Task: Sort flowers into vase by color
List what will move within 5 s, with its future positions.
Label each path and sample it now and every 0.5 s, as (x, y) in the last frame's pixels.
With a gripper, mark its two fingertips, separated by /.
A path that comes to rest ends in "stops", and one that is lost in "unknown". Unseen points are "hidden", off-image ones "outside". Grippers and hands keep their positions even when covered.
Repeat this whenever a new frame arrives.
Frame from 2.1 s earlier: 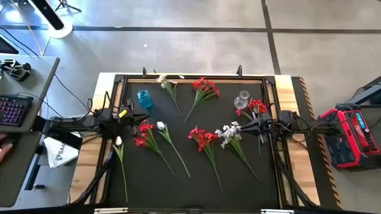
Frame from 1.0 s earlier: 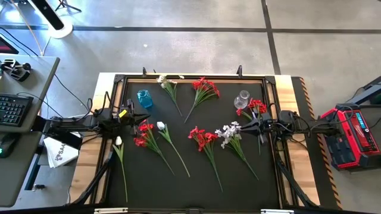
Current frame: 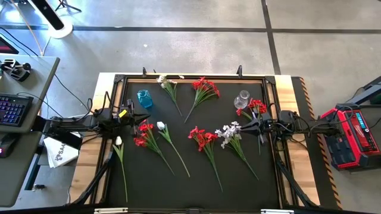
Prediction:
white flower bunch: (235, 144) (235, 144) (235, 144) (235, 144) (235, 144) (235, 144) (235, 144) (233, 146) (233, 131) (236, 112) (240, 92)
right gripper: (238, 129)/(238, 130) (242, 121)/(242, 122) (245, 113)/(245, 115) (234, 126)/(234, 128) (228, 133)/(226, 142) (232, 138)/(227, 147) (239, 143)/(230, 150) (236, 148)/(234, 150) (238, 140)/(236, 141) (237, 118)/(235, 119) (242, 99)/(239, 101)

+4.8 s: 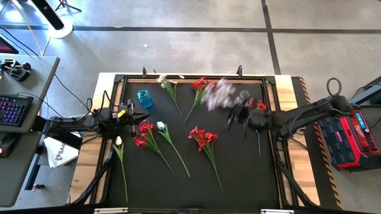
white flower bunch: (226, 102) (261, 78) (262, 78) (262, 78) (256, 83) (254, 85) (249, 88) (247, 88) (246, 89) (246, 91) (245, 92)
right gripper: (233, 107)/(230, 109) (255, 86)/(253, 89) (255, 85)/(253, 87) (255, 85)/(252, 87) (251, 88)/(249, 91) (249, 90)/(246, 92) (247, 91)/(245, 94) (246, 90)/(244, 95) (245, 88)/(244, 99) (234, 93)/(232, 107) (214, 109)/(208, 124)

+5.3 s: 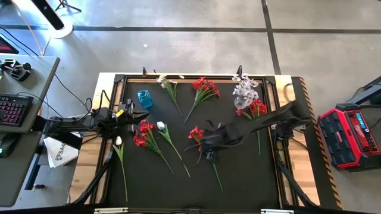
red flower bunch: (149, 141) (149, 141) (149, 141) (149, 141) (149, 141) (149, 141) (147, 143) (145, 145) (142, 147) (150, 139) (157, 131)
left gripper: (150, 112)/(150, 114) (152, 112)/(152, 114) (155, 124)/(154, 125) (151, 138)/(157, 147) (148, 146)/(161, 151) (151, 147)/(164, 144) (149, 148)/(159, 146) (147, 149)/(153, 147) (146, 149)/(148, 149) (150, 148)/(152, 148) (153, 146)/(156, 147)
right gripper: (207, 121)/(199, 137) (213, 134)/(204, 149) (211, 134)/(204, 148) (211, 136)/(204, 149) (211, 137)/(205, 150) (211, 139)/(205, 153) stops

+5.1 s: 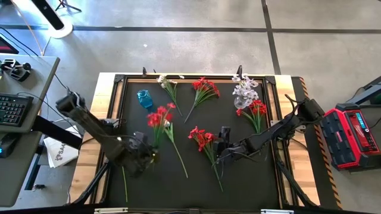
red flower bunch: (158, 130) (136, 97) (119, 77) (123, 84) (130, 93) (142, 100) (140, 90) (119, 75) (120, 77) (120, 78) (122, 86)
left gripper: (154, 146)/(157, 147) (137, 112)/(140, 113) (126, 91)/(128, 92) (130, 97)/(133, 99) (138, 105)/(140, 106) (148, 110)/(150, 111) (145, 100)/(148, 102) (130, 84)/(133, 86) (131, 84)/(133, 86) (132, 84)/(134, 86) (135, 87)/(137, 89)
right gripper: (211, 141)/(206, 155) (208, 141)/(204, 154) (205, 141)/(202, 154) (203, 141)/(200, 154) stops

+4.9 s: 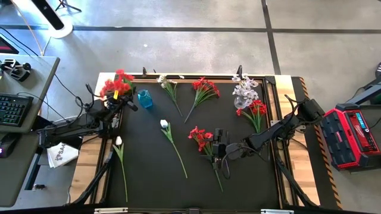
red flower bunch: (121, 86) (124, 84) (130, 81) (134, 78) (135, 75) (135, 73) (132, 75) stops
left gripper: (134, 86)/(136, 88) (136, 86)/(138, 88) (139, 86)/(141, 88) (137, 83)/(140, 88) (130, 79)/(135, 88) (132, 83)/(138, 95) (167, 115)/(168, 128) (169, 116)/(171, 129) (170, 119)/(173, 132) (171, 130)/(177, 140) (172, 143)/(182, 150)
right gripper: (201, 141)/(199, 156) (201, 141)/(199, 156) (201, 141)/(199, 156) (202, 141)/(201, 155) (205, 139)/(203, 153) (211, 139)/(209, 153) (229, 146)/(224, 159) (227, 149)/(221, 160) (221, 152)/(213, 163) (218, 155)/(210, 163) (216, 158)/(208, 162)

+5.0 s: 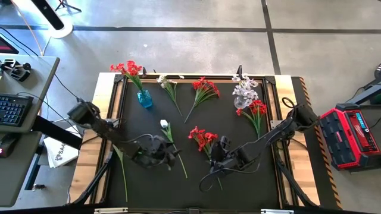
white tulip: (172, 141) (171, 141) (170, 140) (165, 136) (175, 130) (203, 142) (201, 146) (205, 149) (212, 146) (235, 122) (256, 93)
left gripper: (172, 143)/(182, 150) (172, 145)/(178, 149) (172, 146)/(175, 147) (163, 138)/(165, 139) (173, 130)/(175, 132) (199, 143)/(199, 144) (199, 145)/(198, 147) (201, 148)/(200, 152) (199, 142)/(197, 148) (189, 137)/(187, 142) (183, 140)/(183, 142)
right gripper: (216, 158)/(208, 162) (218, 162)/(210, 166) (220, 166)/(212, 170) (221, 167)/(213, 171) (223, 161)/(216, 169) (214, 150)/(214, 165) (208, 149)/(207, 162) (205, 149)/(203, 156) (210, 147)/(209, 150) (234, 125)/(233, 128) (258, 96)/(255, 99)

